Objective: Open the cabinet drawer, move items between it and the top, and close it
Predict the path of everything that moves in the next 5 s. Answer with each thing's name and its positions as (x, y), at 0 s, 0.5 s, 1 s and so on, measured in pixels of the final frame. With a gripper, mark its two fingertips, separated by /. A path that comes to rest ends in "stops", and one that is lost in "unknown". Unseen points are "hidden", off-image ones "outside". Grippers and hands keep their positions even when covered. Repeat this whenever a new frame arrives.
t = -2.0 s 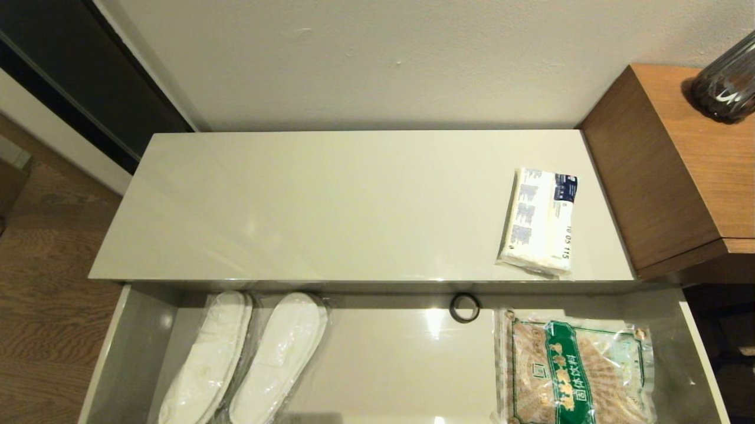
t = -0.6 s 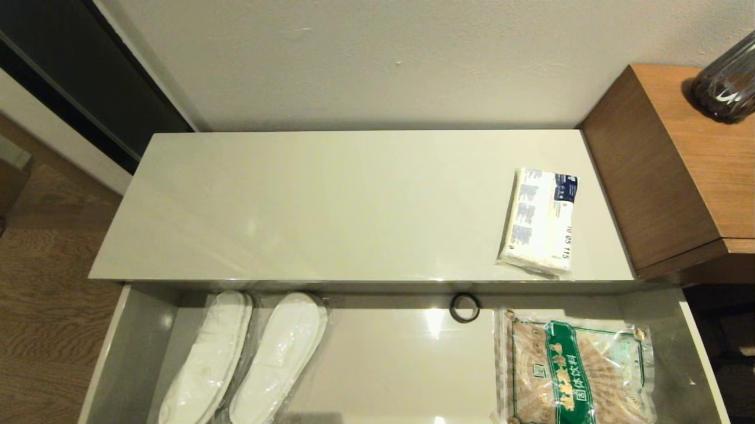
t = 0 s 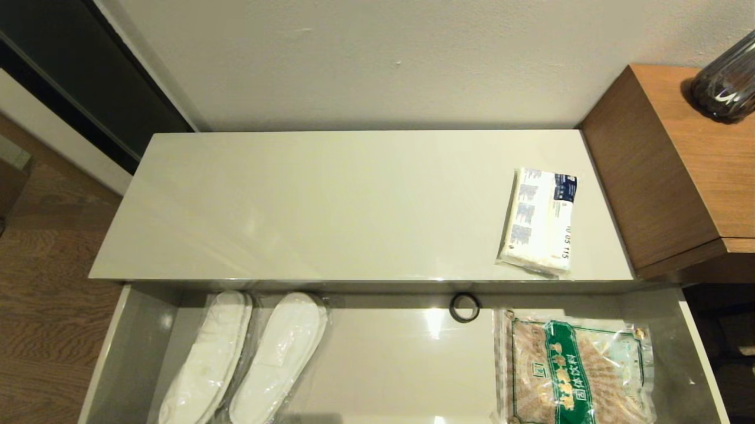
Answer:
white and blue tissue pack: (539, 220) (539, 220) (539, 220) (540, 220) (541, 221) (542, 221) (539, 236) (525, 330) (508, 374) (492, 380) (481, 381)
robot's right gripper: outside (719, 307)/(720, 308) (572, 248)/(597, 260) (530, 225)/(569, 242) (521, 233)/(558, 248) (536, 237)/(545, 240) (531, 251)/(541, 253) (525, 345)/(535, 343) outside outside (480, 395)/(490, 393)

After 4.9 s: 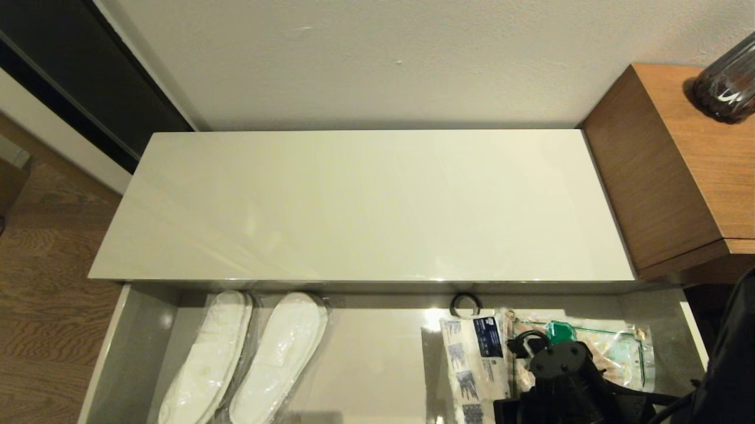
robot's right gripper: (482, 412)/(492, 410) (487, 400)/(497, 396) (488, 412)/(497, 408) (483, 413)/(503, 404) (474, 415)/(513, 397) (481, 391)/(530, 369) (541, 351)/(579, 341) (739, 406)/(742, 407) outside outside outside

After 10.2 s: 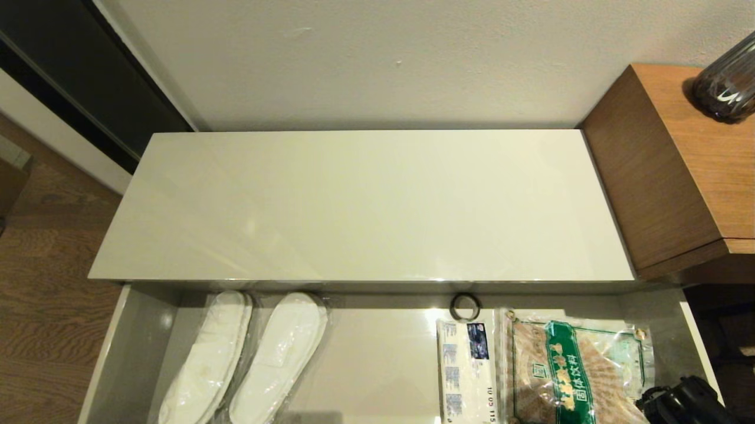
white and blue tissue pack: (468, 379) (468, 365) (467, 350) (465, 322) (462, 294) hidden hidden hidden hidden hidden hidden
glossy cream cabinet drawer: (401, 375) (401, 364) (401, 352) (401, 332) (401, 309) (401, 284) (401, 275) stops
robot's right gripper: outside outside outside outside (584, 380)/(586, 380) (573, 346)/(575, 346) (575, 317)/(577, 318) (575, 304)/(577, 304) (620, 291)/(622, 292) outside outside

